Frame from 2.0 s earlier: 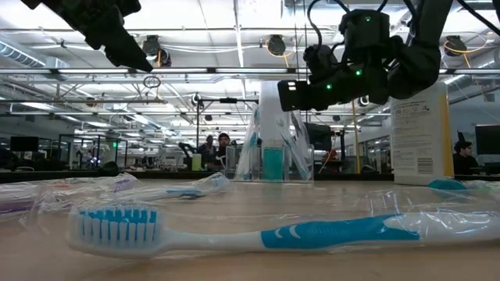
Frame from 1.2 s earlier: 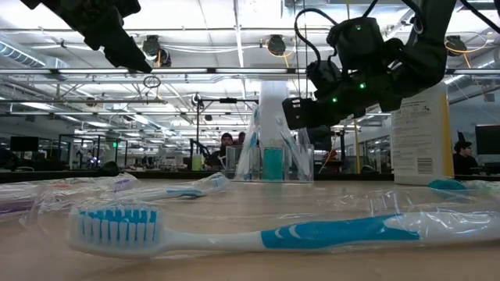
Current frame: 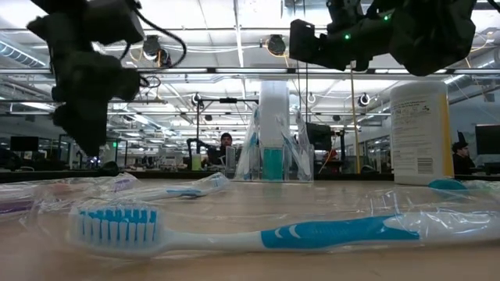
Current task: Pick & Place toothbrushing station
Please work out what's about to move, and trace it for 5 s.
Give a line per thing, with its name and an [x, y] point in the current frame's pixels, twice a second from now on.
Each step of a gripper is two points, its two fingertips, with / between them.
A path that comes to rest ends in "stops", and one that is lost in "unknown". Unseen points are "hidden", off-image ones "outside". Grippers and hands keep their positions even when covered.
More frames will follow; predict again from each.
wrapped pink toothbrush: [53, 188] [53, 188] [53, 188] [54, 188] [60, 185] [106, 160] [220, 97] [242, 76] [231, 95] [231, 110] [233, 134]
robot's left gripper: [94, 156]/[101, 146] [58, 190]/[69, 184] [70, 178]/[80, 169] [86, 191]/[96, 186] [91, 190]/[93, 189] [145, 161]/[145, 160] [239, 78]/[239, 77] [248, 59]/[249, 58] [231, 70]/[231, 70] [236, 82]/[236, 82] [237, 118]/[238, 117]
robot's right gripper: [291, 55]/[307, 59] [290, 60]/[306, 62] [290, 60]/[305, 62] [290, 60]/[306, 62] [290, 60]/[305, 63] [290, 60]/[305, 63] [289, 61]/[305, 64] [289, 65]/[304, 67] [290, 66]/[305, 70] [290, 70]/[306, 75] [290, 71]/[306, 76]

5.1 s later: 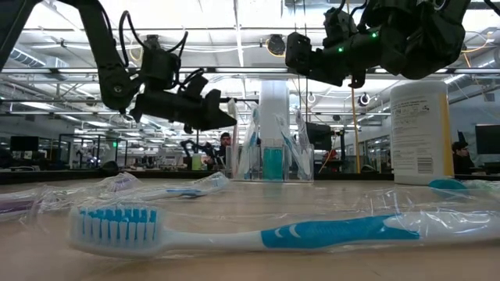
small teal mouthwash bottle: [451, 187] [451, 187] [451, 187] [451, 187] [451, 187] [451, 187] [451, 187] [446, 186] [443, 186] [440, 186] [407, 168]
robot's left gripper: [236, 122]/[237, 121] [237, 123]/[243, 121] [239, 138]/[247, 136] [227, 120]/[234, 115] [210, 101]/[216, 94] [195, 113]/[197, 107] [202, 109]/[204, 102] stops
robot's right gripper: [290, 71]/[306, 76] [290, 71]/[306, 76] [290, 74]/[305, 78] [299, 62]/[312, 68] [334, 108]/[346, 120] [374, 125]/[367, 133] [448, 164]/[422, 163] [470, 183]/[437, 178] [478, 199]/[444, 192] [468, 198]/[438, 192] [426, 185]/[405, 179]

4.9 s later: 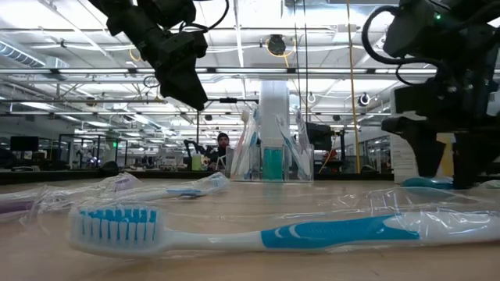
small teal mouthwash bottle: [431, 185] [308, 98] [259, 108] [245, 112] [240, 106] [237, 97] [239, 97] [243, 97] [244, 95] [228, 46] [216, 34]
robot's left gripper: [202, 108]/[205, 101] [211, 101]/[217, 90] [219, 93]/[223, 78] [219, 122]/[225, 117] [233, 113]/[240, 107] [234, 113]/[238, 109] [234, 113]/[237, 110] [236, 110]/[239, 107] [236, 110]/[239, 108] [224, 51]/[224, 48] [222, 52]/[220, 48]
robot's right gripper: [452, 194]/[427, 188] [314, 111]/[307, 97] [268, 116]/[261, 99] [254, 117]/[248, 101] [252, 113]/[245, 97] [247, 103]/[242, 86] [248, 107]/[243, 88] [254, 104]/[252, 84] [277, 74]/[277, 55] [278, 31]/[281, 37] [243, 32]/[246, 41]

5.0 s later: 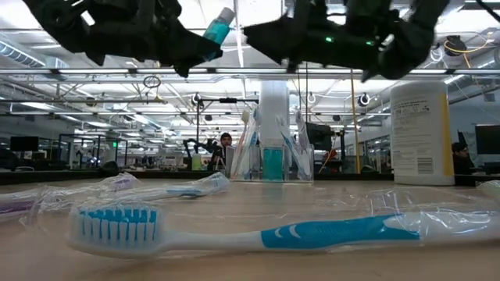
small teal mouthwash bottle: [216, 34] [214, 37] [213, 44] [212, 48] [230, 74] [247, 99] [262, 123] [275, 143] [281, 158] stops
robot's left gripper: [222, 52]/[220, 48] [219, 55]/[217, 50] [220, 60]/[219, 56] [219, 66]/[218, 61] [212, 93]/[214, 87] [187, 132]/[193, 126] [188, 131]/[194, 124] stops
robot's right gripper: [243, 32]/[246, 41] [215, 15]/[217, 29] [215, 24]/[216, 31] [214, 31]/[216, 38] [217, 60]/[220, 65] [239, 88]/[244, 90] [256, 111]/[261, 112] [268, 128]/[274, 129] [273, 135]/[281, 135] [252, 95]/[259, 100] [239, 70]/[243, 76]

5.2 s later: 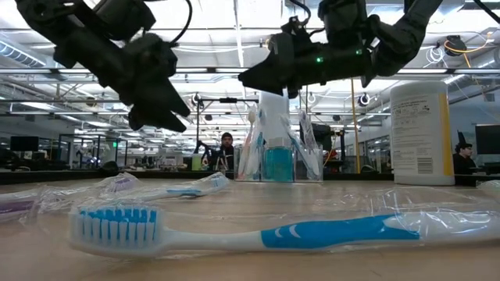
wrapped blue and white toothbrush: [155, 192] [155, 192] [155, 192] [161, 191] [154, 141] [147, 90] [141, 39] [143, 48] [146, 53] [148, 53] [152, 59]
wrapped purple toothbrush: [56, 196] [56, 196] [56, 196] [56, 196] [41, 196] [26, 195] [11, 195] stops
robot's left gripper: [185, 129]/[188, 115] [177, 121]/[178, 103] [197, 152]/[202, 140] [204, 196]/[210, 192] [202, 195]/[203, 195] [191, 93]/[191, 92] [165, 18]/[165, 18] [165, 24]/[164, 24] [165, 26]/[165, 26] [167, 29]/[167, 28] [168, 36]/[167, 34]
robot's right gripper: [240, 79]/[244, 84] [240, 80]/[244, 84] [239, 75]/[243, 80] [240, 76]/[243, 82] [238, 73]/[242, 80] [234, 59]/[237, 68] [233, 44]/[236, 59] [192, 21]/[197, 37] [168, 10]/[173, 26] [170, 18]/[171, 21] [169, 27]/[170, 29]

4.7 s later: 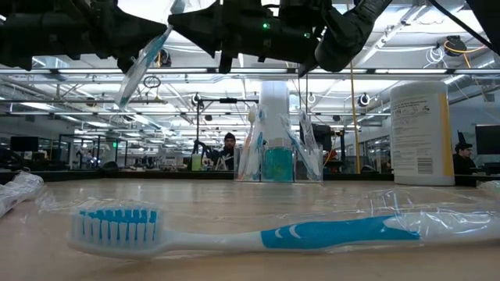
wrapped blue and white toothbrush: [150, 54] [153, 62] [198, 90] [257, 101] [289, 92] [297, 101] [300, 117] [300, 128] [299, 138] [299, 143] [299, 143]
robot's left gripper: [167, 29]/[167, 29] [169, 41]/[166, 36] [170, 79]/[169, 70] [165, 97]/[165, 88] [164, 100]/[164, 92] [164, 100]/[164, 92] [164, 100]/[164, 92] [164, 100]/[164, 92] [158, 106]/[154, 96] [81, 128]/[49, 117] [69, 170]/[27, 164]
robot's right gripper: [170, 21]/[171, 22] [169, 32]/[170, 33] [192, 69]/[192, 70] [258, 69]/[259, 69] [279, 62]/[280, 62] [297, 69]/[298, 69] [296, 101]/[297, 101] [298, 123]/[302, 123] [289, 116]/[300, 117] [265, 66]/[275, 69] [264, 62]/[273, 65]

